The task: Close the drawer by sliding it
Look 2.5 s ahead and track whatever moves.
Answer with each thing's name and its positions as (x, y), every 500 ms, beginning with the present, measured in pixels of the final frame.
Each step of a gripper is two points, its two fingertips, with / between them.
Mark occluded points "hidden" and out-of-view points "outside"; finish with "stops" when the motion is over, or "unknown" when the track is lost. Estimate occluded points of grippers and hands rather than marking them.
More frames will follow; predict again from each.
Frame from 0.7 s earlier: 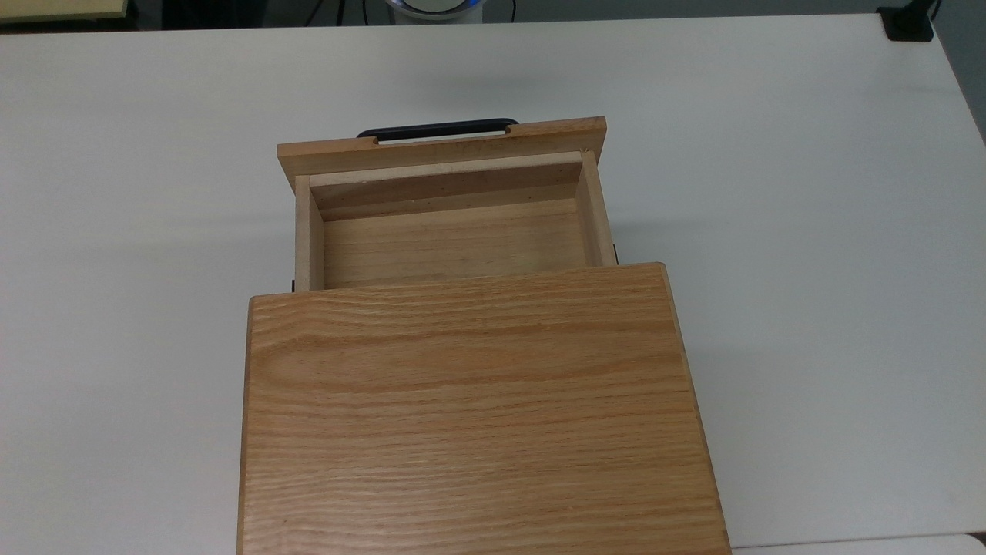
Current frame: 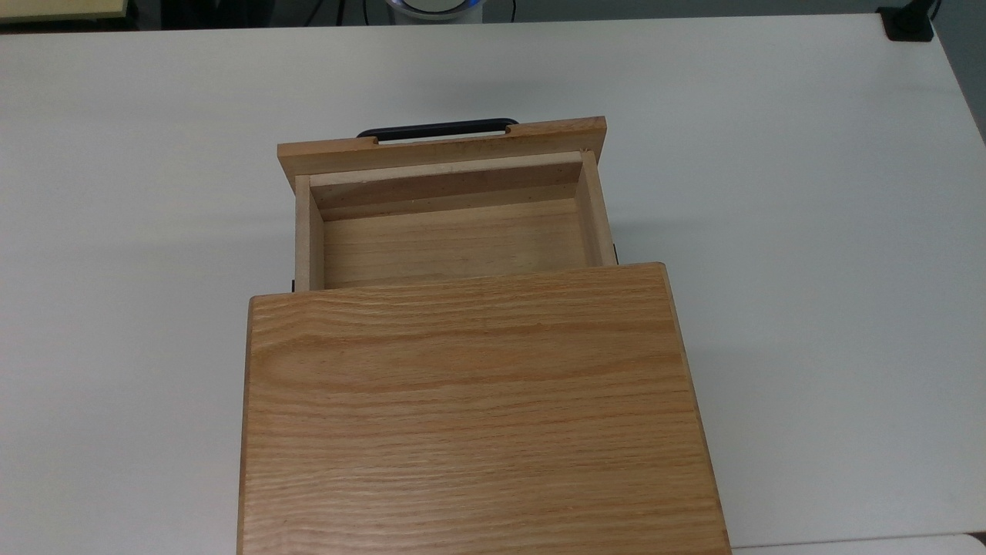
wooden drawer with black handle: (453, 247) (453, 247) (453, 248) (456, 273) (465, 363) (469, 409)
black robot gripper: outside outside (400, 73)/(419, 71) (458, 159)/(466, 159) (474, 238)/(482, 238) (477, 279)/(487, 279)

